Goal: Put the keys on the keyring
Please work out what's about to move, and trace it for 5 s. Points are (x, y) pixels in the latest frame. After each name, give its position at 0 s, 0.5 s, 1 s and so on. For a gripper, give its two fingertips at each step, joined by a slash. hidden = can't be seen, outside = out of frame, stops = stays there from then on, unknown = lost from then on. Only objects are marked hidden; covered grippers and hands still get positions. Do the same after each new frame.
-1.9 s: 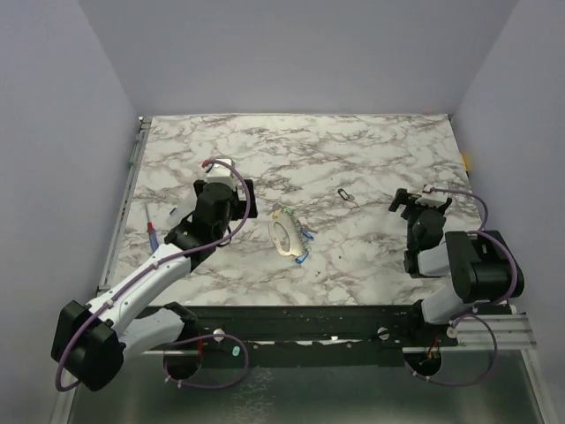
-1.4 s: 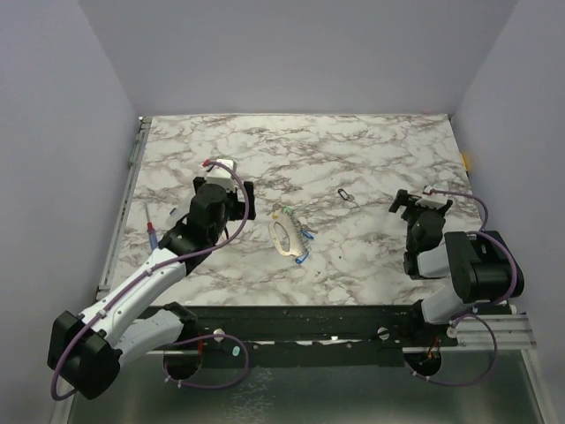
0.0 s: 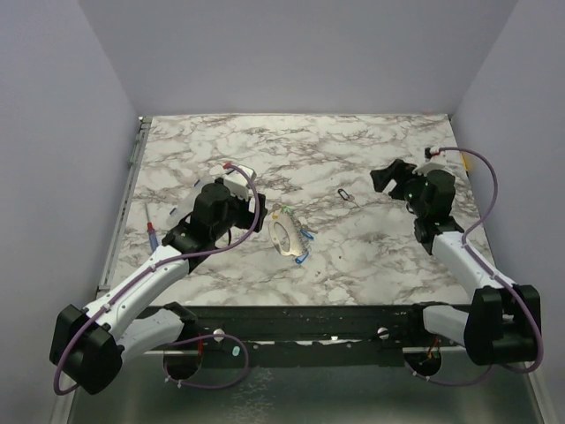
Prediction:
robot's left gripper: (242, 199)/(266, 209) (242, 199)/(266, 209) (243, 199)/(266, 209) (243, 199)/(265, 209) (243, 199)/(265, 209) (243, 200)/(265, 209) (244, 200)/(265, 210) (244, 200)/(265, 210) (249, 202)/(269, 212) (263, 208)/(278, 222) (281, 220)/(287, 236)
robot's right gripper: (372, 172)/(393, 177) (317, 226)/(329, 222) (305, 244)/(312, 242) (302, 235)/(309, 234) (304, 236)/(308, 235) (304, 240)/(306, 239) (302, 244)/(304, 243) (302, 243)/(302, 243) (303, 241)/(303, 241) (303, 230)/(303, 230) (304, 231)/(304, 231)

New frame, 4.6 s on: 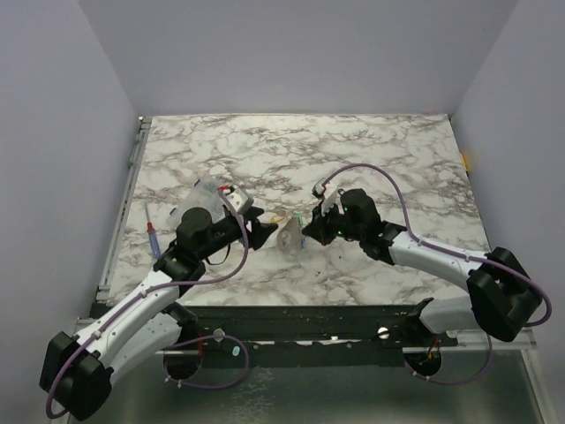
metal keyring plate with tagged keys: (290, 235) (294, 235) (298, 235) (301, 254) (302, 254) (300, 256) (302, 255) stops
robot's left gripper: (265, 210)/(278, 224) (283, 221)/(288, 237) (301, 219)/(302, 231) (300, 222)/(299, 232) (298, 230)/(296, 241) (308, 248)/(305, 262) (313, 248)/(311, 260) (316, 254)/(315, 261) (322, 250)/(321, 257) (321, 247)/(321, 247) (317, 246)/(317, 246)
robot's right gripper: (303, 230)/(303, 230) (304, 232)/(304, 232) (303, 235)/(303, 235) (303, 234)/(303, 234) (313, 231)/(318, 227) (327, 237)/(347, 236) (336, 235)/(358, 236) (341, 236)/(362, 237) (340, 237)/(361, 238) (339, 237)/(360, 237) (335, 236)/(355, 235)

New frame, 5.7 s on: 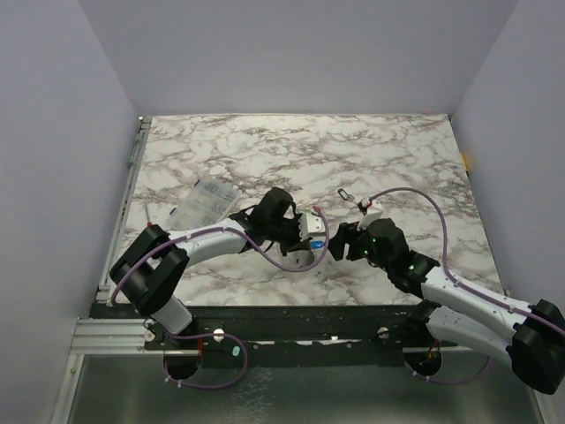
metal keyring plate with tagged keys: (302, 254) (298, 245) (298, 250) (297, 264) (296, 272) (294, 274) (291, 275) (288, 277) (290, 283) (298, 294) (303, 301)
robot's left gripper: (310, 246)/(310, 246) (304, 240)/(304, 240) (298, 251)/(298, 251) (297, 264)/(297, 264) (297, 266)/(297, 266) (296, 263)/(296, 263) (297, 262)/(297, 262) (298, 259)/(298, 259) (298, 259)/(298, 259) (292, 243)/(295, 247) (306, 269)/(310, 276)
robot's right gripper: (325, 241)/(343, 237) (313, 250)/(323, 239) (308, 245)/(313, 236) (303, 255)/(306, 248) (302, 259)/(305, 253) (299, 267)/(301, 260) (296, 268)/(298, 261) (293, 270)/(294, 263) (291, 266)/(293, 256) (308, 242)/(318, 237) (335, 237)/(356, 240)

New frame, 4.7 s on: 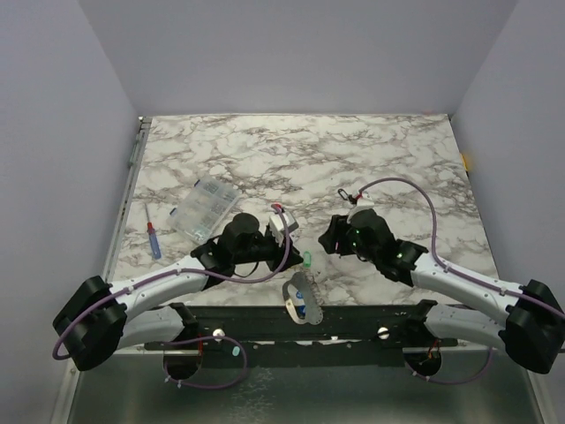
robot's left gripper: (299, 252)/(303, 257) (311, 280)/(315, 289) (316, 293)/(315, 307) (324, 293)/(323, 302) (325, 298)/(324, 301) (324, 292)/(323, 297) (324, 281)/(325, 292) (317, 293)/(321, 301) (318, 296)/(324, 302) (319, 299)/(319, 299) (318, 291)/(318, 291)
robot's right gripper: (320, 237)/(335, 236) (338, 232)/(360, 235) (341, 225)/(368, 226) (344, 228)/(371, 227) (344, 228)/(371, 228) (343, 229)/(371, 228) (343, 230)/(370, 229) (343, 230)/(370, 230) (342, 232)/(369, 232) (342, 233)/(369, 232) (346, 229)/(373, 230)

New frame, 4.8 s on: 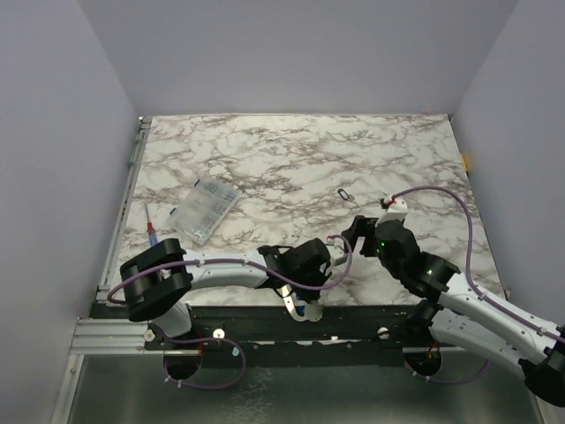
metal keyring plate with tagged keys: (302, 300) (309, 284) (317, 268) (307, 255) (305, 255) stops
robot's left gripper: (318, 296)/(318, 296) (322, 283)/(322, 283) (315, 253)/(315, 253) (305, 236)/(305, 236) (301, 241)/(301, 241) (303, 241)/(303, 241) (303, 243)/(303, 243) (289, 222)/(306, 238) (274, 226)/(287, 246) (287, 231)/(294, 258) (300, 237)/(304, 258)
robot's right gripper: (344, 231)/(371, 232) (346, 229)/(373, 230) (334, 224)/(358, 217) (313, 238)/(329, 223) (308, 249)/(322, 238) (306, 256)/(315, 249) (306, 251)/(306, 251) (309, 245)/(309, 245) (315, 249)/(315, 249) (313, 251)/(313, 251) (311, 254)/(311, 254)

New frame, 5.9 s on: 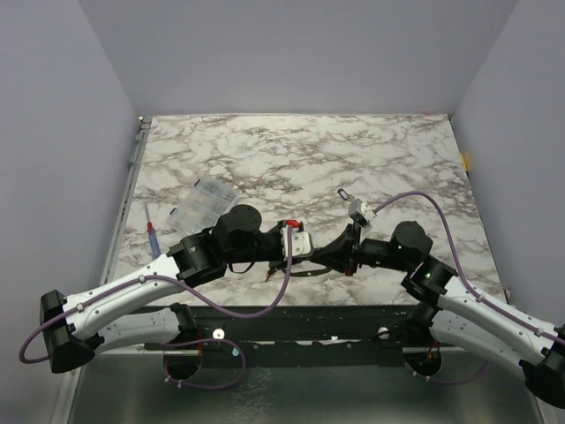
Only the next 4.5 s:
metal keyring plate with tagged keys: (305, 263) (305, 261) (305, 259) (305, 260) (306, 266) (307, 271) (308, 258) (309, 250) stops
robot's left gripper: (310, 241)/(311, 255) (303, 233)/(307, 255) (306, 241)/(308, 254) (308, 245)/(309, 253) (307, 255)/(306, 264) (305, 259)/(298, 283) (285, 234)/(286, 257) (299, 241)/(298, 253) (307, 242)/(307, 251) (303, 234)/(303, 243)
robot's right gripper: (311, 256)/(311, 256) (311, 254)/(311, 254) (311, 254)/(311, 253) (311, 253)/(311, 253) (309, 259)/(310, 259) (309, 267)/(309, 267) (309, 250)/(309, 250) (308, 245)/(308, 245) stops

